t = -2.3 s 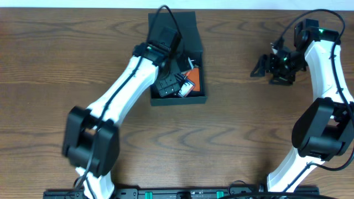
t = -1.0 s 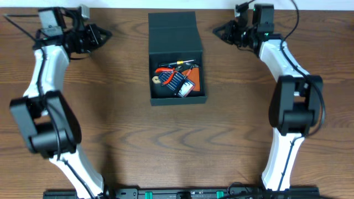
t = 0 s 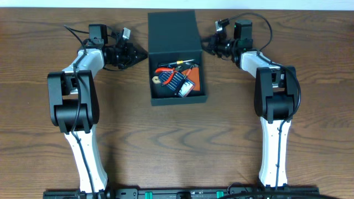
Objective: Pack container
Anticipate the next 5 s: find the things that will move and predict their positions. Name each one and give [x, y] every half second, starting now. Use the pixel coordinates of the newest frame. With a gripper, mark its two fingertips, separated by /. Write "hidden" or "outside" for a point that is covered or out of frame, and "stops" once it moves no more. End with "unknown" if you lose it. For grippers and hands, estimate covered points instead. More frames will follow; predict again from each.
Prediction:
dark green box with hinged lid: [176, 58] [174, 54] [173, 51] [174, 51] [173, 56] [173, 59] [173, 59] [173, 55] [176, 60] [182, 88] [179, 85]
robot's left gripper: [146, 56]/[146, 55] [147, 49]/[148, 49] [144, 38]/[144, 38] [142, 44]/[142, 44] [129, 50]/[129, 50] [135, 55]/[136, 55] [146, 57]/[147, 57] [148, 44]/[149, 44] [146, 30]/[146, 30] [150, 42]/[150, 41] [158, 79]/[158, 79]
robot's right gripper: [196, 42]/[196, 42] [195, 35]/[195, 35] [195, 33]/[195, 33] [199, 29]/[199, 29] [206, 30]/[206, 30] [208, 45]/[208, 45] [196, 46]/[196, 46] [192, 30]/[192, 30] [193, 28]/[193, 28] [189, 25]/[189, 25] [214, 53]/[214, 53]

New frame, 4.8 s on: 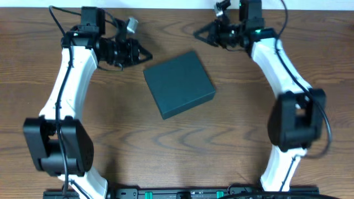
dark green box with hinged lid: [179, 85] [179, 85] [179, 85] [172, 86] [167, 88] [168, 88] [172, 90] stops
robot's left gripper: [152, 60]/[152, 60] [154, 91]/[155, 91] [137, 93]/[138, 93] [125, 91]/[126, 91] [127, 74]/[128, 74] [129, 78]/[129, 78] [143, 73]/[144, 73] [136, 70]/[137, 70] [153, 88]/[154, 88] [152, 94]/[153, 94] [119, 79]/[124, 80]
robot's right gripper: [197, 38]/[197, 38] [222, 68]/[222, 68] [216, 86]/[216, 86] [199, 99]/[199, 99] [200, 72]/[200, 72] [201, 71]/[201, 71] [202, 75]/[202, 75] [204, 78]/[204, 78] [196, 89]/[196, 89] [197, 88]/[197, 88] [236, 63]/[236, 63]

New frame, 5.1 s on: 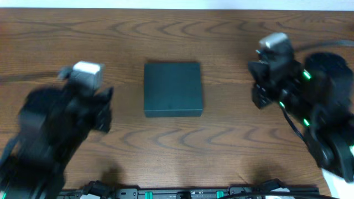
robot's left gripper: [100, 86]/[111, 88] [33, 143]/[80, 143] [34, 158]/[80, 158] [34, 158]/[80, 158] [34, 158]/[80, 158] [34, 158]/[80, 158] [34, 158]/[80, 158] [34, 158]/[80, 158] [34, 158]/[80, 158] [34, 158]/[80, 158] outside/[51, 122]
robot's right gripper: [248, 65]/[248, 65] [268, 116]/[304, 98] [263, 147]/[302, 127] [263, 152]/[300, 132] [270, 152]/[311, 136] [256, 132]/[292, 122] [246, 125]/[276, 118] [248, 125]/[278, 121] stops

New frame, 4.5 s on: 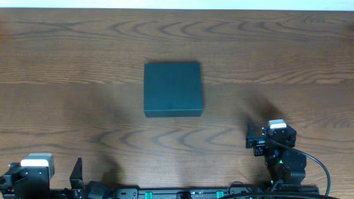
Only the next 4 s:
robot's left gripper: [34, 158]/[80, 158] outside/[51, 122] [28, 103]/[73, 94] [50, 109]/[87, 101] [61, 114]/[95, 107] [67, 116]/[99, 110] stops

